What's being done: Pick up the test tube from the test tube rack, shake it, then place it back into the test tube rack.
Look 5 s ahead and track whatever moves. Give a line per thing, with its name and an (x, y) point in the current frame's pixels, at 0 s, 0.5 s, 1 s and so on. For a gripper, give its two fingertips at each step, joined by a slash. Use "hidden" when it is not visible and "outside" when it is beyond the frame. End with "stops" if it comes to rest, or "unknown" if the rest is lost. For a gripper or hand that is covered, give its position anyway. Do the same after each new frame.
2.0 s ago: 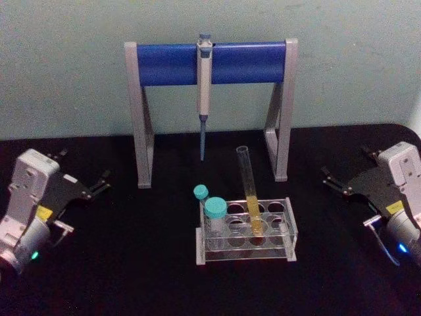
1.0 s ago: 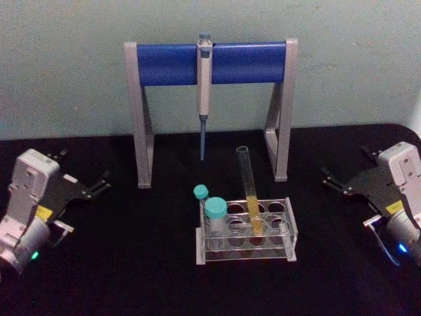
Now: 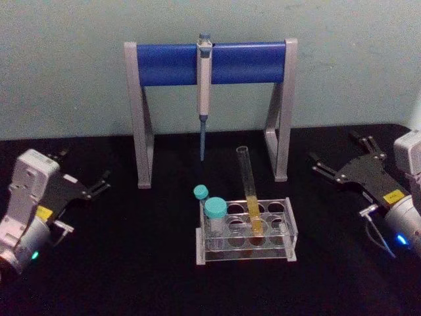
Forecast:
robot's right gripper: (315, 154)/(353, 133) (279, 159)/(313, 133) (249, 177)/(277, 148) (238, 182)/(265, 154) (232, 183)/(258, 156) (231, 182)/(257, 156) (232, 180)/(258, 155) (232, 180)/(258, 155) (236, 175)/(253, 158) (242, 170)/(248, 164) (242, 170)/(249, 164)

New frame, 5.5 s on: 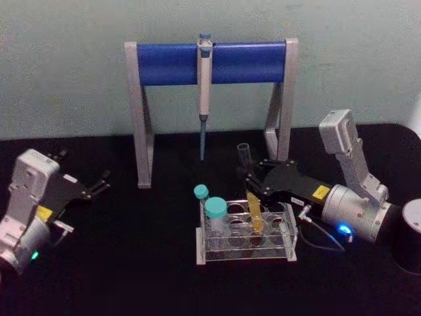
glass test tube with yellow liquid: (251, 189) (255, 172) (271, 145) (284, 136) (262, 137) (257, 161) (288, 150) (287, 135) (264, 139) (284, 168) (297, 147)
robot's right gripper: (241, 168)/(248, 162) (247, 150)/(254, 143) (265, 125)/(273, 118) (280, 116)/(288, 109) (258, 117)/(266, 111) (253, 140)/(259, 132) (288, 141)/(295, 133) (290, 108)/(298, 102) (265, 118)/(271, 112) (280, 144)/(285, 137) (291, 126)/(298, 119)

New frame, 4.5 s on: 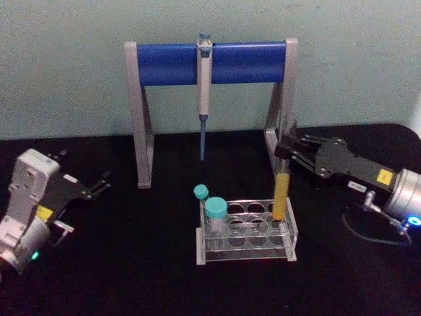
glass test tube with yellow liquid: (284, 168) (297, 147) (294, 153) (292, 158) (289, 164) (278, 160) (267, 156) (270, 161) (272, 158) (265, 167) (261, 174)
robot's right gripper: (280, 144)/(285, 137) (291, 126)/(298, 119) (267, 114)/(274, 107) (255, 136)/(260, 129) (283, 143)/(289, 136) (286, 118)/(294, 111) (258, 117)/(265, 110) (267, 140)/(272, 132) (268, 138)/(274, 130) (262, 148)/(268, 140) (257, 154)/(263, 147)

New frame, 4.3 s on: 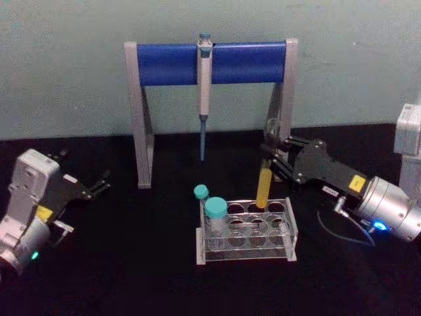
glass test tube with yellow liquid: (267, 164) (263, 171) (258, 178) (255, 185) (253, 190) stops
robot's right gripper: (264, 144)/(270, 137) (260, 151)/(265, 144) (253, 159)/(258, 151) (249, 165)/(254, 158) (246, 171)/(252, 164) (246, 173)/(251, 167) (246, 173)/(251, 167) (242, 177)/(253, 163) (238, 184)/(258, 157) (238, 181)/(260, 153) (268, 131)/(302, 105)

